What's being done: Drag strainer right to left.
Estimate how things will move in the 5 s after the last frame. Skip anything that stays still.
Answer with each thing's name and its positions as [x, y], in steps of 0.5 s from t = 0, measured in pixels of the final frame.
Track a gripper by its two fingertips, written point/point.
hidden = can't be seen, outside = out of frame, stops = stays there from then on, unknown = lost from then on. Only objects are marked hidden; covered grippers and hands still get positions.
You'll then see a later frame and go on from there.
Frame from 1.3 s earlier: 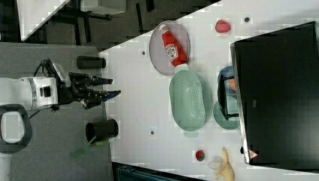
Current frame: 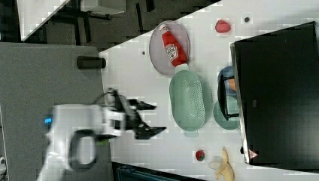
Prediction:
green oval strainer: [187, 100] [187, 100] [187, 100] [184, 101] [176, 104] [169, 106] [161, 107] [152, 107] [142, 107] [135, 107] [132, 107]
black robot gripper: [156, 107]/[166, 128] [170, 103]/[178, 124] [185, 99]/[189, 119] [189, 98]/[191, 117] [178, 99]/[181, 118] [168, 101]/[171, 119] [160, 101]/[162, 119] [153, 101]/[155, 118] [144, 102]/[146, 118] [137, 103]/[139, 118] [134, 105]/[135, 120]

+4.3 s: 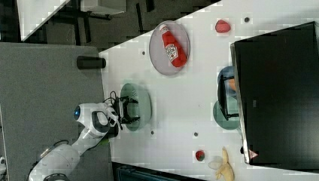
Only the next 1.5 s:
black robot gripper: [138, 103]/[140, 118] [135, 104]/[137, 119] [124, 104]/[127, 120] [88, 97]/[95, 115]

